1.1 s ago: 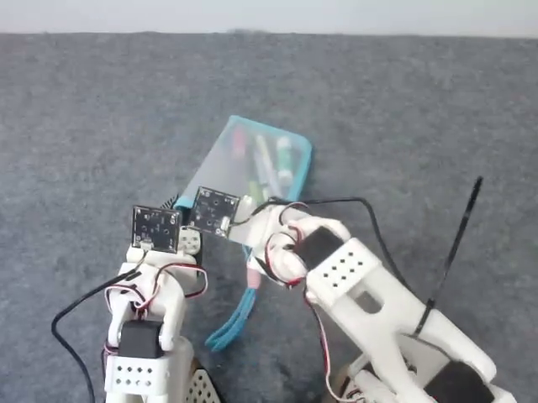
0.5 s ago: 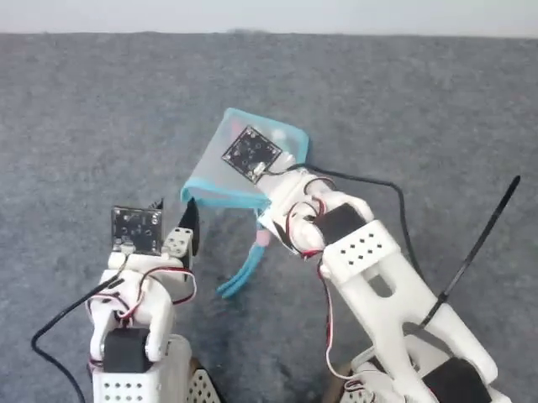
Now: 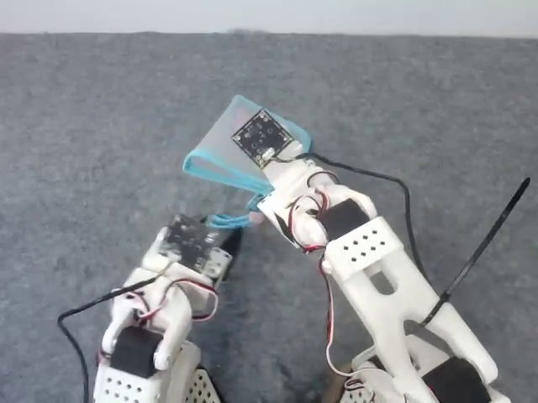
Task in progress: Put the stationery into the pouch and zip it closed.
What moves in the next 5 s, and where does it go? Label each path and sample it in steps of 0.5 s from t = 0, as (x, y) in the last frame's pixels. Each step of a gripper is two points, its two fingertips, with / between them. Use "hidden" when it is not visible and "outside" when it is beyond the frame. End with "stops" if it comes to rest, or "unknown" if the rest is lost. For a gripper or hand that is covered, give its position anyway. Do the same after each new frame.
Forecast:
translucent pouch with blue trim: (247, 154) (245, 162) (244, 170) (245, 172) (250, 168) (242, 168) (259, 169) (284, 176) (291, 180) stops
pink eraser: (243, 118) (244, 126) (244, 134) (246, 135) (249, 131) (244, 128) (249, 124) (256, 130) (257, 134) stops
green and white glue stick: hidden hidden (284, 165) (286, 162) (289, 157) (284, 152) (293, 146) (305, 145) stops
white pen: hidden hidden (268, 170) (270, 168) (274, 164) (267, 161) (279, 158) (295, 158) stops
grey and white pen: hidden hidden (261, 181) (263, 178) (266, 174) (258, 172) (273, 170) (294, 173) (298, 176) stops
green-capped highlighter: (253, 144) (252, 152) (251, 160) (253, 160) (256, 156) (252, 152) (260, 151) (273, 157) (277, 161) stops
left gripper: (207, 217)/(242, 228) (211, 217)/(235, 225) (215, 217)/(229, 223) (202, 213)/(211, 216) (177, 205)/(186, 208) (159, 200)/(169, 204) (194, 210)/(204, 215) (227, 224)/(253, 237) (199, 215)/(237, 226) (177, 204)/(216, 210) (164, 215)/(204, 222)
right gripper: (266, 180)/(273, 174) (262, 192)/(269, 186) (257, 205)/(265, 198) (261, 207)/(269, 201) (271, 203)/(279, 197) (312, 200)/(326, 187) (336, 211)/(350, 191) (337, 222)/(348, 201) (344, 227)/(358, 204) (367, 238)/(393, 227) (376, 254)/(402, 246)

